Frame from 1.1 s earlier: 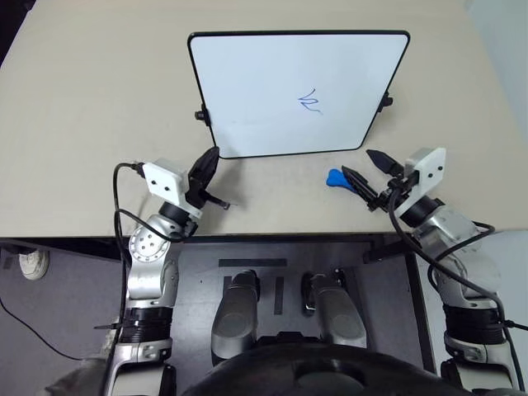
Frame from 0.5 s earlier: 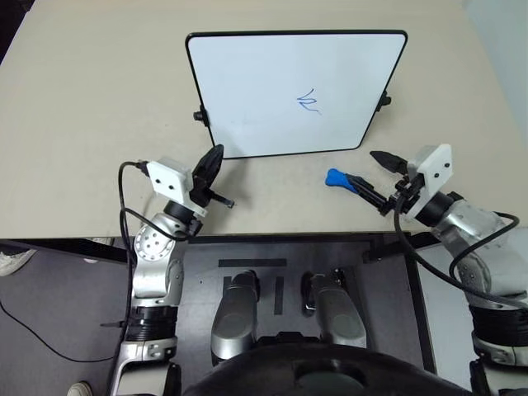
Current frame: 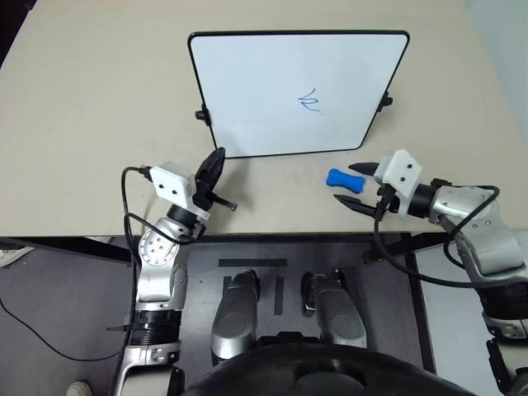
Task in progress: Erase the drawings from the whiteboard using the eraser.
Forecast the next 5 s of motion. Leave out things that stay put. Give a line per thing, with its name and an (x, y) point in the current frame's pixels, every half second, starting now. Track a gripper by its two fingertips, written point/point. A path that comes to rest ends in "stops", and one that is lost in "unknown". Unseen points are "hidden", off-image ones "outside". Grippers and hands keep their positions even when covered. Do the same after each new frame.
blue bone-shaped eraser: (346, 181) (344, 179) (338, 164) (312, 94) (304, 106) (302, 96) (287, 76) (282, 112) (282, 102) (292, 107) (298, 105)
left gripper: (222, 148)/(224, 149) (226, 148)/(228, 150) (229, 147)/(231, 149) (231, 141)/(233, 144) (229, 144)/(231, 146) (230, 142)/(232, 145) stops
right gripper: (333, 196)/(348, 167) (336, 189)/(345, 171) (332, 168)/(337, 160) (308, 97)/(312, 87) (300, 108)/(302, 98) (297, 98)/(299, 87) (285, 78)/(285, 66) (280, 113)/(279, 103) (280, 103)/(280, 92) (290, 108)/(290, 97) (296, 106)/(296, 95)

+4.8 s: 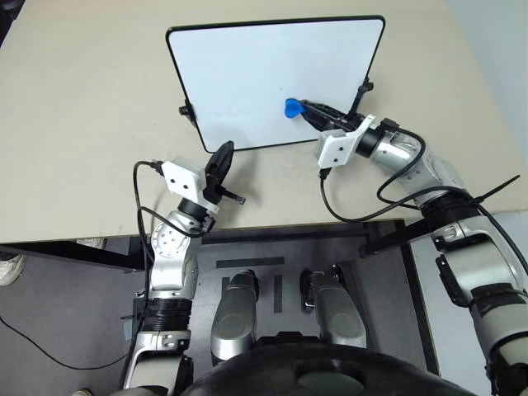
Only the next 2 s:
blue bone-shaped eraser: (303, 111) (292, 95) (272, 96) (310, 117) (328, 172)
right gripper: (300, 112)/(300, 101) (289, 96)/(290, 84) (270, 98)/(270, 86) (308, 118)/(309, 108) (323, 175)/(326, 167)

